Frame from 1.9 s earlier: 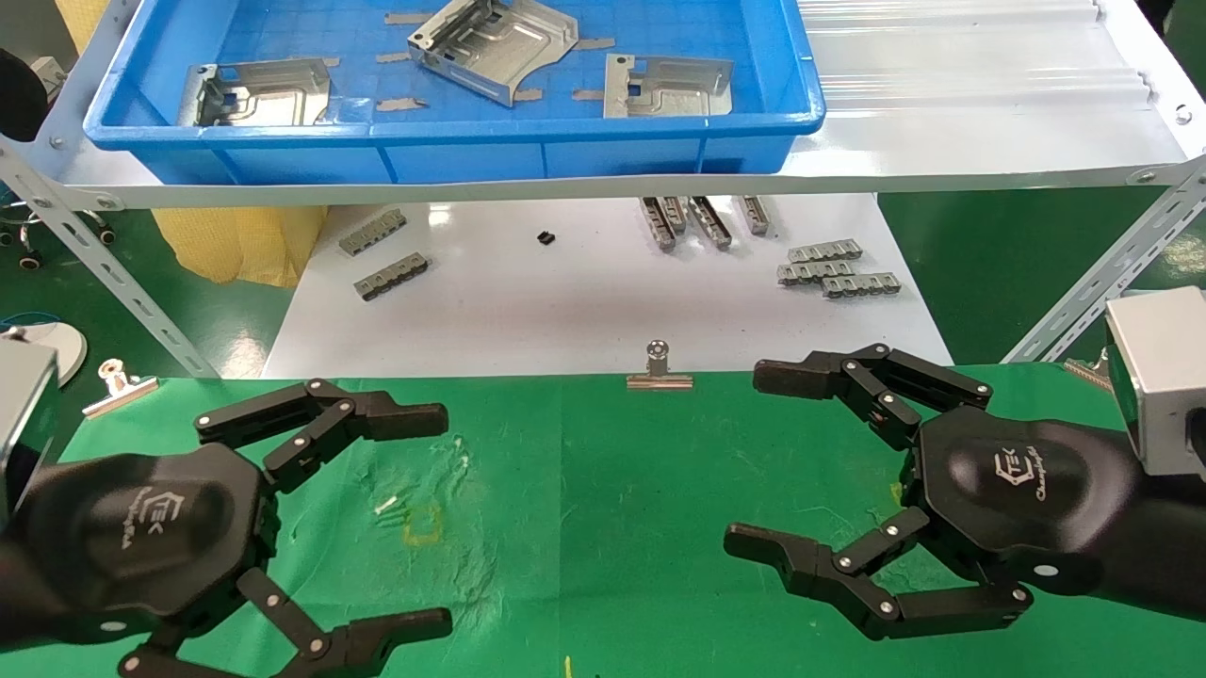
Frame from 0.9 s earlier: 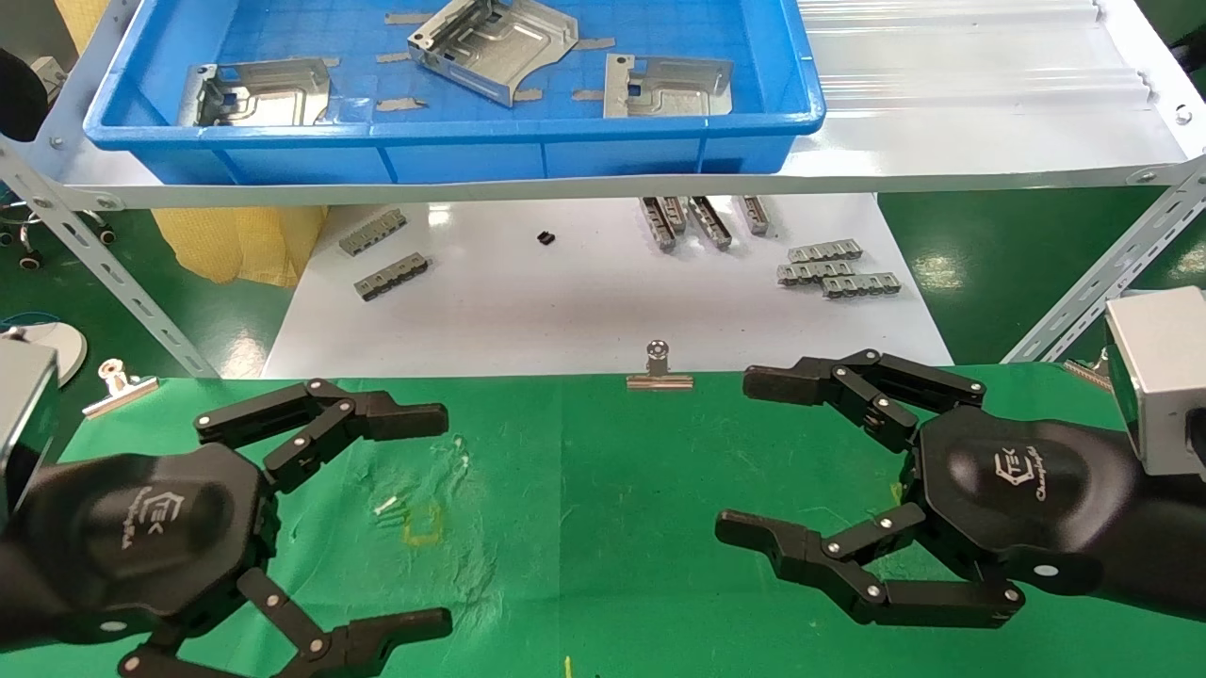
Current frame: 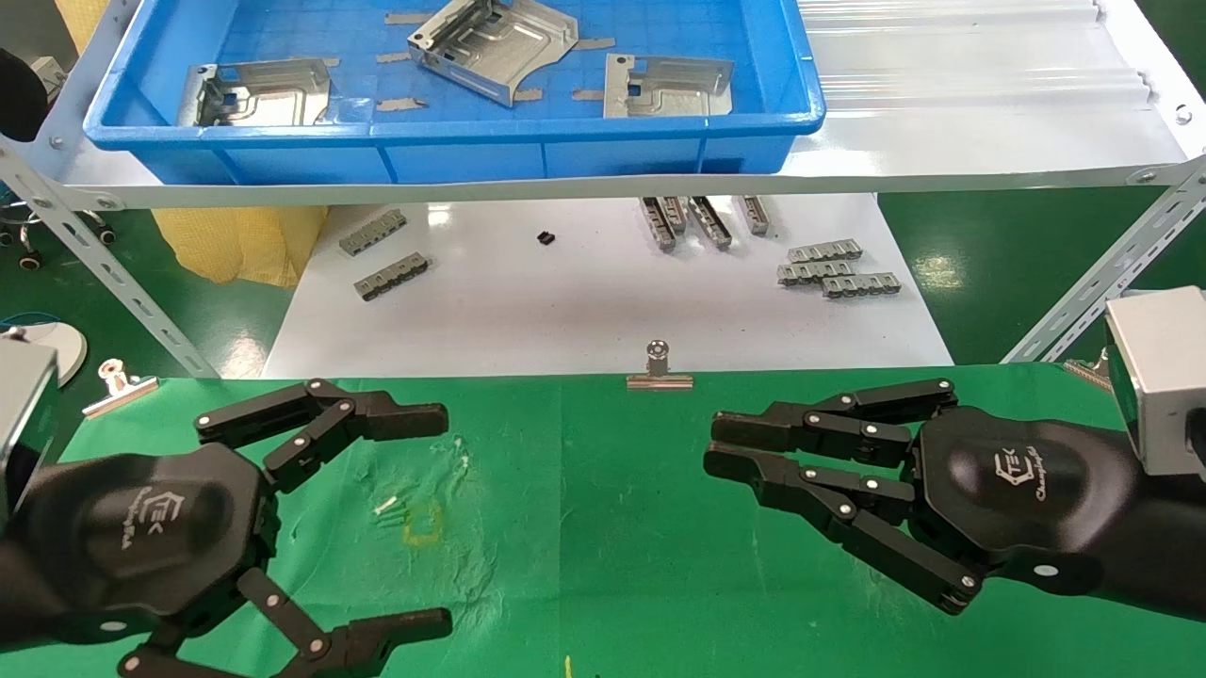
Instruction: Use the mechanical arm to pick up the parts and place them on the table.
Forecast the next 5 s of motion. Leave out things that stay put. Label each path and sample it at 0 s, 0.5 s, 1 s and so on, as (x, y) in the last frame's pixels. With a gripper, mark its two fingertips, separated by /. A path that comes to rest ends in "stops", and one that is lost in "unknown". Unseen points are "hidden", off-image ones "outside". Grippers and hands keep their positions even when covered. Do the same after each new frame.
stamped metal bracket: (494, 43) (494, 43) (494, 43) (494, 43) (487, 35) (475, 21) (463, 7) (436, 176) (399, 466) (407, 522) (418, 522)
robot's left gripper: (445, 590)/(440, 424) (476, 264)/(434, 162) (524, 23)/outside (504, 24)/outside (514, 43)/(465, 16) (503, 13)/(482, 1) outside (405, 73)/(398, 57) (403, 408)/(402, 393) (418, 465)/(419, 451) (422, 482)/(424, 450)
robot's right gripper: (711, 459)/(717, 415) (711, 441)/(712, 431) (711, 440)/(712, 432) (711, 440)/(712, 432) (711, 440)/(712, 432) (711, 456)/(716, 417) (719, 493)/(731, 390) (733, 524)/(749, 372) stops

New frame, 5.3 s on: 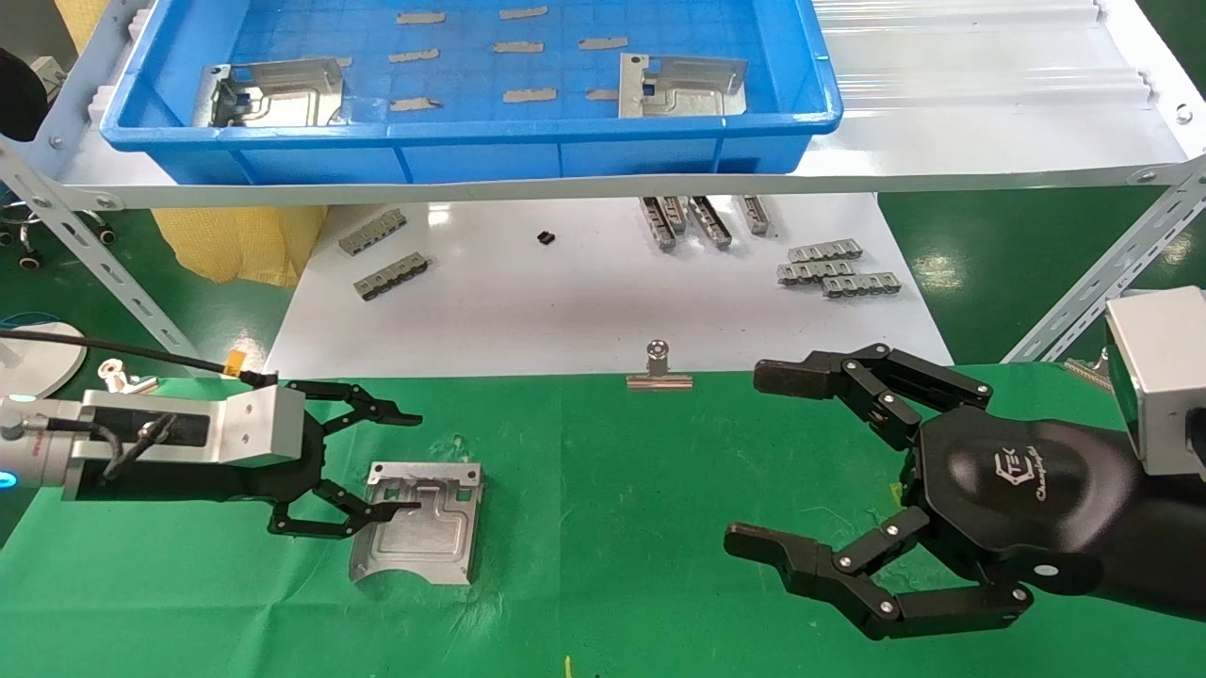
robot's left gripper: (420, 490)/(422, 438) (432, 488)/(428, 405) (448, 477)/(434, 379) (453, 485)/(436, 373) (449, 548)/(438, 403) (444, 618)/(442, 440) (445, 604)/(441, 433) stops
robot's right gripper: (738, 531)/(754, 367) (738, 531)/(754, 367) (738, 531)/(754, 367) (738, 531)/(754, 367) (738, 531)/(754, 367) (738, 530)/(754, 367) (738, 530)/(754, 367) (736, 535)/(752, 370) (727, 557)/(740, 382) (718, 582)/(728, 396) (710, 607)/(716, 411)

